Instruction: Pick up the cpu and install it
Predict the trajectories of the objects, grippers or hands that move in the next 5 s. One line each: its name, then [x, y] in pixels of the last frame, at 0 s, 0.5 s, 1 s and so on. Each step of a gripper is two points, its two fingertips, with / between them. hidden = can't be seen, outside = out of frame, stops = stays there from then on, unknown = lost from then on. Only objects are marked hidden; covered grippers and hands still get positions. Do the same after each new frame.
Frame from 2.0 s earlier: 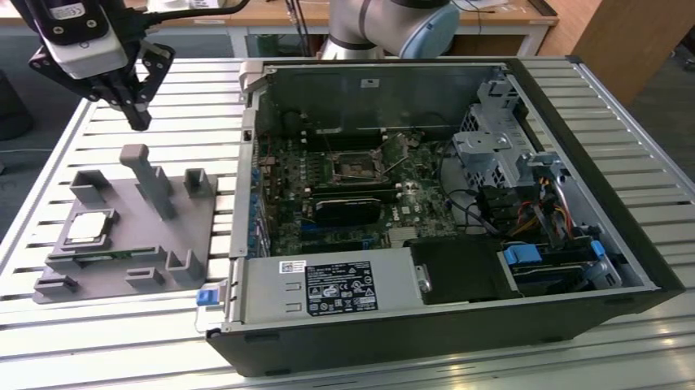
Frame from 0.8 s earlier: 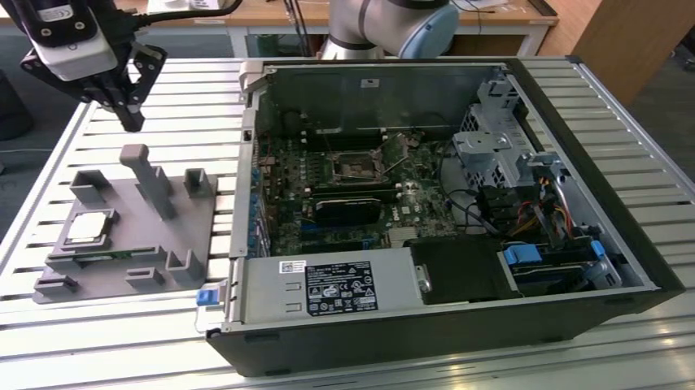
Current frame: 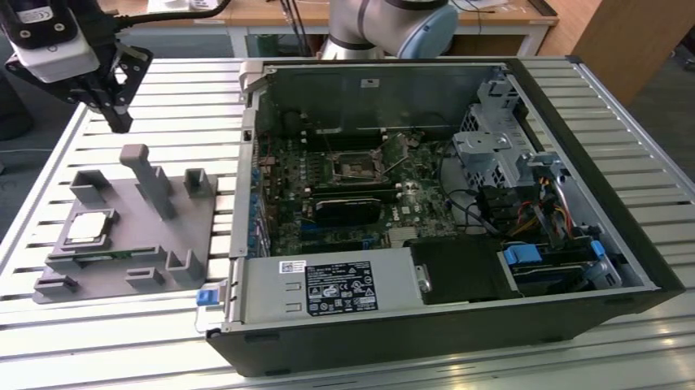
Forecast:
gripper: [127, 144]/[126, 144] [114, 146]/[114, 146] [101, 148]/[101, 148] [89, 150]/[88, 150] [79, 152]/[78, 152] [71, 153]/[70, 153] [63, 155]/[62, 155] [54, 157]/[53, 157] [41, 159]/[41, 159] [33, 161]/[32, 161] [36, 167]/[35, 167]

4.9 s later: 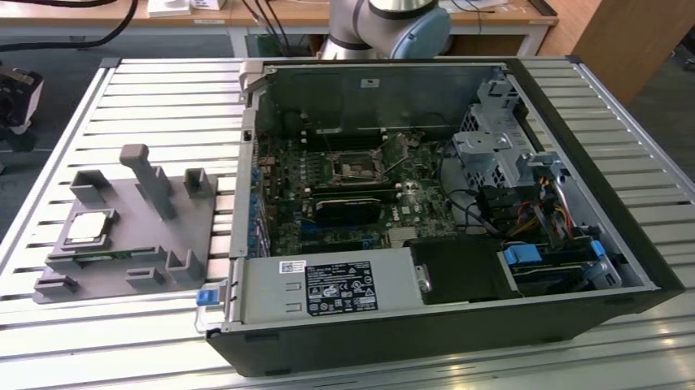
gripper: [35, 165]/[35, 165] [38, 173]/[37, 173] [42, 180]/[41, 180] [49, 184]/[39, 185] [61, 188]/[30, 188] [70, 192]/[26, 192] [78, 195]/[23, 196] [82, 199]/[28, 200] [86, 203]/[33, 204] [89, 207]/[37, 209] [94, 211]/[39, 212]

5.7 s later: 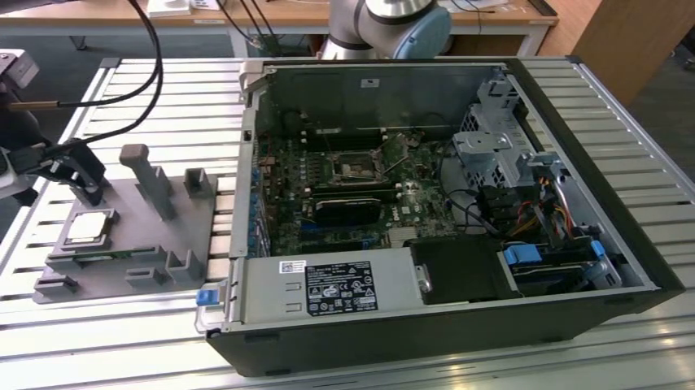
gripper: [101, 215]/[41, 217] [104, 219]/[45, 220] [106, 223]/[48, 224] [108, 227]/[50, 229] [111, 230]/[53, 234] [111, 234]/[58, 237] [112, 236]/[62, 239] [111, 237]/[65, 240] [109, 238]/[69, 241] stops

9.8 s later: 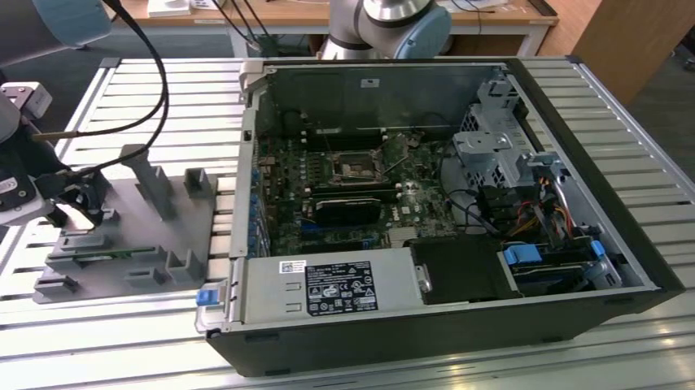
silver square CPU: [79, 218] [78, 216] [77, 215] [75, 214] [73, 212] [72, 211] [71, 209] stops
gripper: [101, 233]/[69, 235] [99, 231]/[67, 234] [98, 231]/[66, 233] [97, 230]/[65, 232] [96, 229]/[64, 231] [95, 227]/[62, 229] stops

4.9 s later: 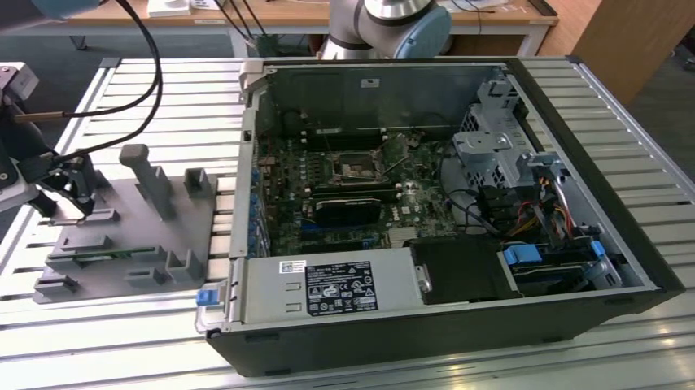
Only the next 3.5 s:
gripper: [92, 224]/[59, 226] [91, 223]/[58, 225] [91, 223]/[58, 225] [91, 222]/[57, 225] [89, 221]/[56, 223] [87, 218]/[53, 220] [85, 216]/[50, 218] [82, 213]/[47, 215]

